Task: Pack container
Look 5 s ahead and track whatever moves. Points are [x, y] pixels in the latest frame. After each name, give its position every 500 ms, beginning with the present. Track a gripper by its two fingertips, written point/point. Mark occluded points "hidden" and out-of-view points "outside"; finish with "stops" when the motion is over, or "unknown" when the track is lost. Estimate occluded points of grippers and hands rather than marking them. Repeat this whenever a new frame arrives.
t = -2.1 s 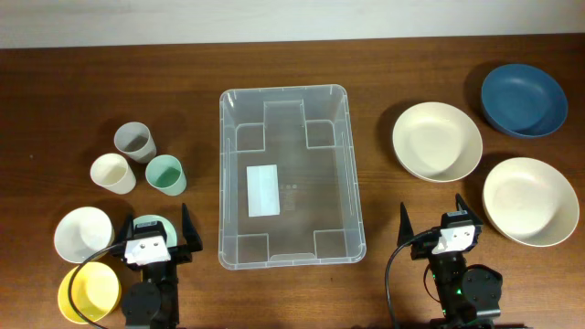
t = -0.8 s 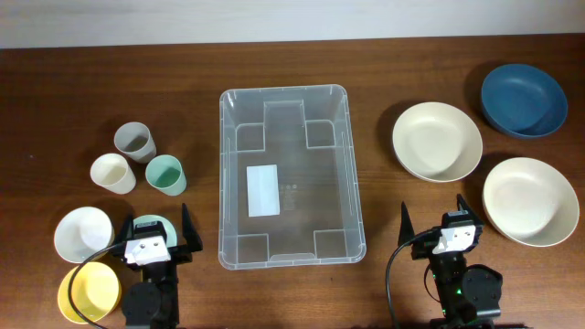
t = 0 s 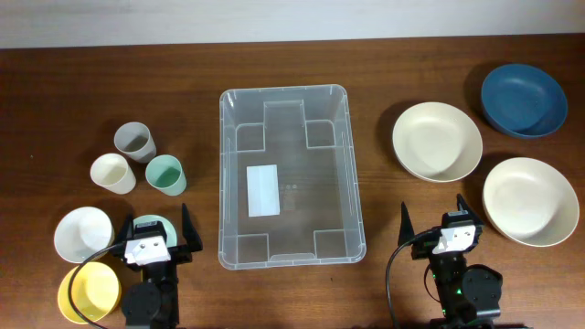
cream bowl: [437, 142] [437, 142] [437, 142] [437, 142] [437, 142] [437, 142] [431, 141] [415, 138] stops
robot's right gripper: [404, 203]/[453, 196] [405, 201]/[455, 195] [408, 198]/[460, 192] [422, 186]/[477, 184] [419, 138]/[469, 138] [480, 130]/[522, 151] [453, 141]/[491, 156] [449, 146]/[453, 147] [456, 138]/[456, 138] [458, 89]/[458, 89] [444, 124]/[476, 134]

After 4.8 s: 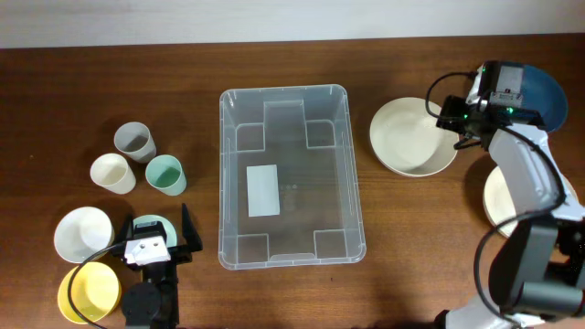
cream bowl: [414, 136] [414, 136] [411, 127] [408, 122] [372, 90] [310, 124] [288, 149] [290, 158] stops
blue bowl: [524, 101] [524, 101] [524, 101] [524, 101] [524, 101] [524, 101] [524, 101] [524, 101] [524, 101] [524, 101] [542, 123]
robot's right gripper: [444, 113]/[472, 121] [435, 135]/[464, 146] [442, 140]/[446, 142] [440, 139]/[440, 139] [435, 73]/[435, 73] [327, 115]/[327, 115] [313, 124]/[322, 120] [427, 55]/[466, 53] [497, 104]/[532, 106] [482, 120]/[511, 119] [495, 117]/[495, 117]

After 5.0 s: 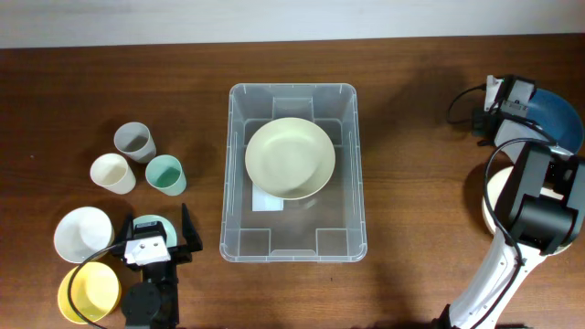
cream bowl: [290, 158] [290, 158] [290, 157] [293, 149] [294, 144] stops
blue bowl: [542, 123] [496, 67] [346, 85] [314, 119] [296, 140] stops
cream bowl: [530, 210] [531, 211] [531, 211] [531, 211] [531, 211] [531, 211] [531, 211] [530, 210] [514, 184] [428, 77] [307, 80]
clear plastic container: [293, 173] [293, 173] [294, 171] [295, 165] stops
robot's right gripper: [495, 117]/[495, 117] [456, 68]/[456, 68] [280, 121]/[280, 121] [263, 160]/[269, 151] [325, 76]/[347, 64] [497, 129]/[519, 144] [482, 169]/[501, 185] [488, 184]/[493, 187] [487, 171]/[487, 171] [366, 75]/[366, 75] [284, 123]/[284, 123]

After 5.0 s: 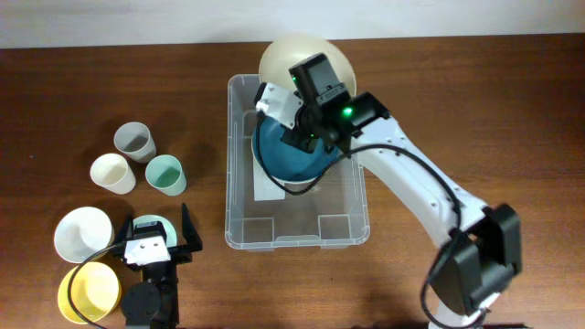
cream bowl: [307, 80] [299, 118] [294, 141] stops
robot's left gripper: [130, 214]/[182, 205] [130, 214]/[182, 205] [130, 214]/[182, 205] [130, 214]/[182, 205] [130, 214]/[182, 205] [130, 214]/[182, 205] [117, 209]/[172, 197] [107, 198]/[164, 183] [149, 144]/[198, 139] [164, 166]/[208, 162] [185, 171]/[194, 170]
robot's right gripper: [284, 123]/[284, 123] [281, 139]/[283, 132] [280, 144]/[285, 130] [342, 55]/[390, 39] [426, 99]/[475, 106] [421, 129]/[469, 136] [426, 124]/[476, 131] stops

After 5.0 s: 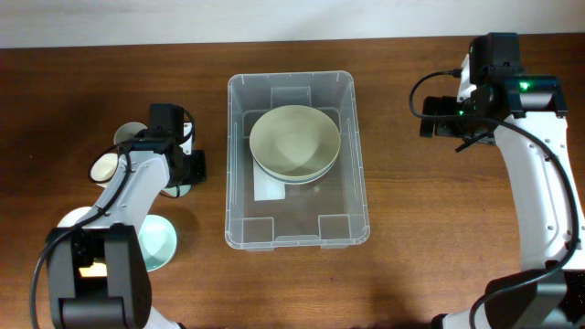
green cup: [173, 179] hidden hidden hidden hidden [320, 211] [317, 215] stops
robot's left gripper: [185, 171]/[194, 170] [187, 165]/[187, 165] [223, 126]/[224, 126] [305, 152]/[306, 153] [326, 177]/[326, 177] [332, 211]/[332, 211] [320, 218]/[326, 223] [315, 207]/[333, 220] [292, 183]/[311, 196] [270, 188]/[282, 193] [282, 208]/[287, 209]
robot's right gripper: [425, 125]/[476, 131] [425, 125]/[476, 131] [425, 125]/[476, 131] [425, 125]/[476, 131] [451, 130]/[502, 143] [450, 130]/[500, 144] [450, 130]/[500, 144] [450, 130]/[500, 144] [448, 131]/[498, 143] [430, 140]/[453, 142] [408, 144]/[418, 144]

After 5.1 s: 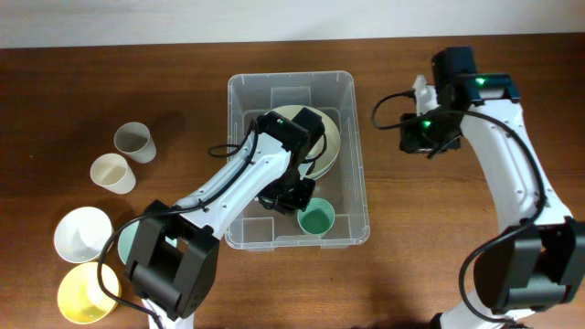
grey cup: [135, 143] [135, 143] [135, 143] [135, 143] [135, 143] hidden [135, 143] [135, 143] [137, 141] [159, 131] [212, 106]
robot's left gripper: [285, 210]/[290, 211] [289, 217]/[294, 218] [290, 212]/[295, 213] [252, 147]/[258, 147] [225, 114]/[241, 117] [211, 108]/[237, 111] [117, 108]/[156, 99] [121, 126]/[154, 118] [148, 137]/[153, 136] [169, 119]/[169, 119] [258, 125]/[258, 126]
robot's right gripper: [400, 147]/[410, 147] [386, 150]/[396, 150] [380, 150]/[391, 150] [390, 149]/[404, 148] [417, 129]/[440, 128] [489, 126]/[518, 134] [436, 151]/[474, 156] [425, 151]/[462, 154] [425, 151]/[463, 154] [425, 151]/[462, 154] [429, 154]/[468, 158]

